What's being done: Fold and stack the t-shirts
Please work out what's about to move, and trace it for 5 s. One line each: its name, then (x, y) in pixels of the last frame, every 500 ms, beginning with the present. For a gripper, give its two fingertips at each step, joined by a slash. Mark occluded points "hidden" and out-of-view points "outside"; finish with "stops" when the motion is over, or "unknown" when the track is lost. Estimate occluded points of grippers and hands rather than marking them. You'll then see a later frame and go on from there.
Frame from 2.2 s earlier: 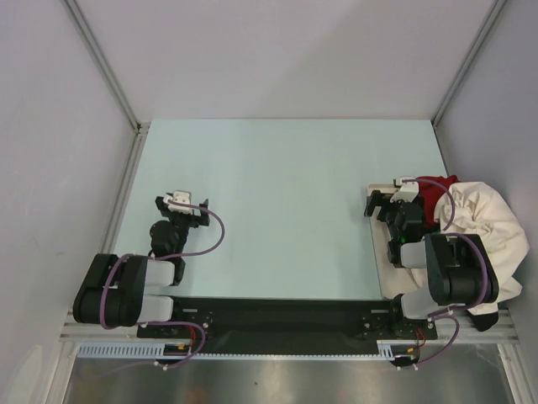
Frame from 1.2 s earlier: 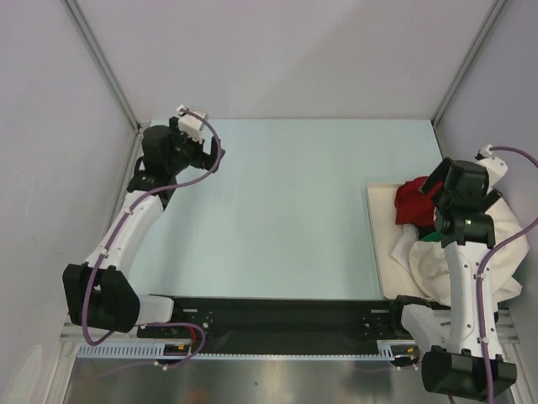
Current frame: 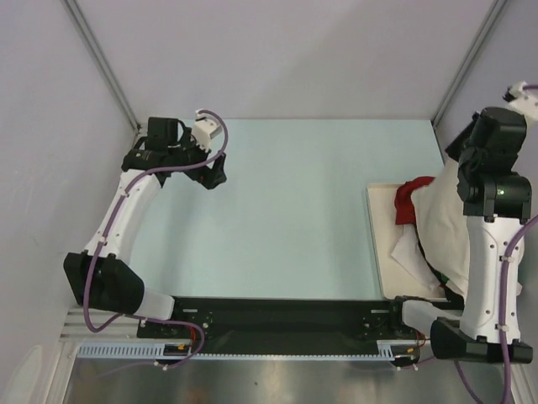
cream t-shirt: (461, 229) (301, 152) (261, 167) (275, 201) (278, 201) (278, 201) (279, 201) (252, 194) (244, 201) (258, 213) (262, 218)
robot's left gripper: (204, 162)/(225, 178) (171, 154)/(196, 164) (173, 157)/(196, 169) (180, 190)/(202, 201) (212, 182)/(231, 195) (221, 182)/(238, 192) (234, 190)/(234, 190) (172, 166)/(172, 166) (122, 162)/(122, 162) (170, 193)/(170, 193) (166, 211)/(166, 211)
robot's right gripper: (463, 138)/(463, 138) (277, 76)/(277, 76) (329, 141)/(329, 141) (341, 132)/(354, 134) (284, 198)/(302, 198) (262, 201)/(279, 202) (276, 207)/(276, 207) (306, 162)/(306, 162) (328, 139)/(328, 139) (326, 128)/(336, 130) (290, 189)/(315, 187)

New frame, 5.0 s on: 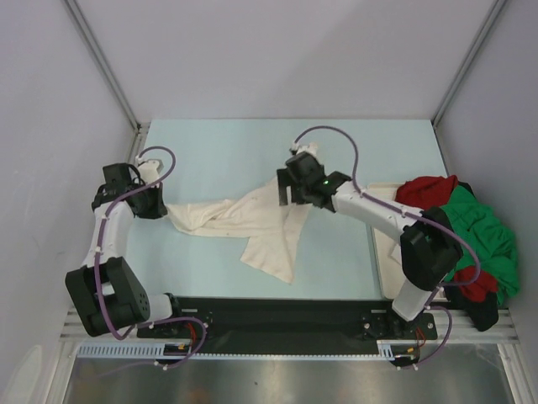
cream t-shirt: (262, 218) (263, 217) (270, 216) (288, 219) (286, 220) (281, 205) (276, 190) (271, 180) (259, 173) (263, 123) (256, 165)
robot's left gripper: (166, 212)/(166, 212) (163, 212)/(163, 212) (165, 214)/(165, 214) (170, 224)/(185, 224) (166, 218)/(185, 230) (179, 253)/(188, 264) (173, 212)/(173, 212) (127, 166)/(127, 166) (134, 113)/(134, 113) (129, 103)/(129, 103) (169, 218)/(175, 220)
robot's right gripper: (285, 196)/(311, 194) (284, 232)/(301, 228) (325, 225)/(325, 225) (345, 234)/(345, 234) (346, 232)/(346, 232) (346, 231)/(346, 231) (348, 183)/(348, 183) (421, 155)/(421, 155) (345, 63)/(345, 63) (362, 49)/(362, 49) (330, 206)/(330, 206)

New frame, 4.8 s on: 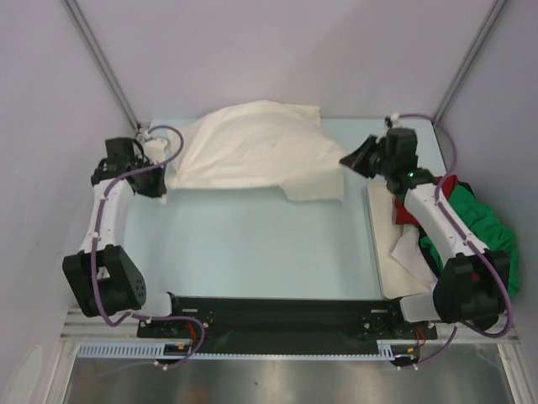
cream t-shirt: (256, 153) (255, 181) (254, 182) (253, 182) (252, 183) (252, 183) (254, 183) (259, 196) (257, 193) (256, 189) (256, 187)
robot's left gripper: (164, 190)/(164, 190) (151, 217)/(165, 220) (169, 214)/(185, 221) (153, 221)/(165, 224) (142, 214)/(158, 220) (159, 241)/(172, 254) (165, 244)/(165, 244) (150, 244)/(150, 244) (156, 226)/(156, 226) (159, 212)/(159, 212) (161, 206)/(161, 206)
robot's right gripper: (341, 161)/(341, 161) (333, 203)/(333, 203) (339, 208)/(339, 208) (342, 213)/(342, 213) (343, 215)/(355, 220) (335, 234)/(349, 237) (338, 242)/(338, 242) (342, 261)/(342, 261) (345, 229)/(345, 229) (339, 209)/(339, 209) (335, 196)/(335, 196)

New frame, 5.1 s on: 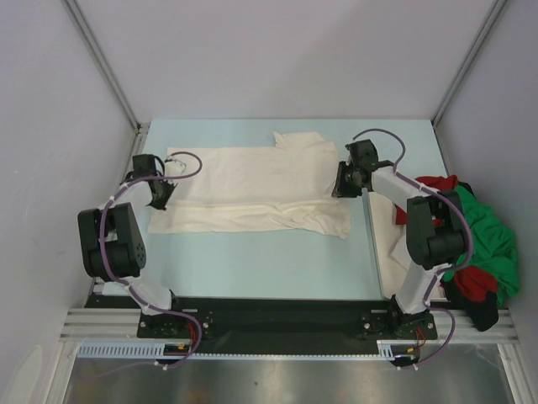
cream t-shirt: (256, 187) (256, 187) (256, 187) (255, 191) (255, 194) (255, 195) (253, 202) (251, 214) (250, 219) stops
robot's left gripper: (161, 204)/(162, 205) (155, 197)/(169, 205) (166, 223)/(173, 231) (164, 226)/(164, 226) (156, 233)/(167, 244) (144, 220)/(162, 225) (160, 234)/(160, 234) (143, 251)/(156, 252) (131, 189)/(149, 189) (145, 169)/(162, 167) (152, 168)/(169, 164)
robot's right gripper: (334, 194)/(338, 195) (341, 205)/(354, 208) (342, 228)/(342, 228) (354, 233)/(354, 233) (349, 240)/(360, 245) (347, 245)/(354, 247) (352, 253)/(352, 253) (353, 265)/(362, 270) (337, 171)/(351, 176) (318, 147)/(336, 151) (310, 154)/(326, 157)

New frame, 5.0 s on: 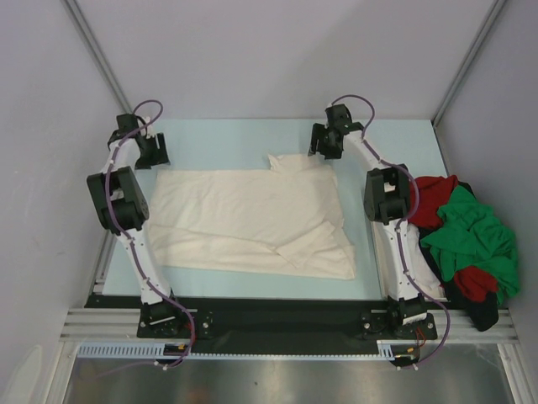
cream t-shirt: (250, 219) (250, 219) (250, 220) (250, 222) (249, 235) stops
robot's left gripper: (153, 168)/(170, 164) (158, 168)/(174, 163) (169, 175)/(169, 175) (164, 176)/(164, 176) (161, 207)/(161, 207) (155, 205)/(162, 208) (159, 206)/(168, 212) (166, 217)/(170, 220) (158, 196)/(167, 203) (160, 208)/(168, 214) (162, 218)/(162, 218)
robot's right gripper: (310, 155)/(325, 158) (305, 160)/(313, 161) (310, 159)/(310, 159) (319, 167)/(319, 167) (327, 226)/(327, 226) (324, 232)/(331, 234) (324, 226)/(332, 228) (323, 227)/(323, 227) stops

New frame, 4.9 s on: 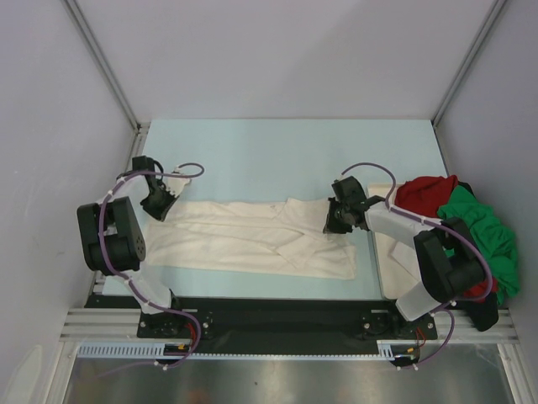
robot's left gripper: (163, 219)/(164, 219) (156, 213)/(156, 213) (156, 229)/(159, 232) (156, 230)/(156, 230) (149, 217)/(165, 233) (148, 204)/(168, 209) (165, 209)/(166, 209) (163, 210)/(163, 210) (158, 213)/(161, 213) (148, 205)/(162, 210) (159, 232)/(170, 240)
robot's right gripper: (326, 230)/(326, 230) (328, 229)/(328, 229) (325, 244)/(336, 246) (300, 203)/(313, 202) (335, 201)/(353, 205) (338, 206)/(350, 209) (336, 198)/(352, 201) (339, 204)/(339, 204) (335, 191)/(345, 193) (284, 193)/(297, 187) (267, 219)/(275, 212)

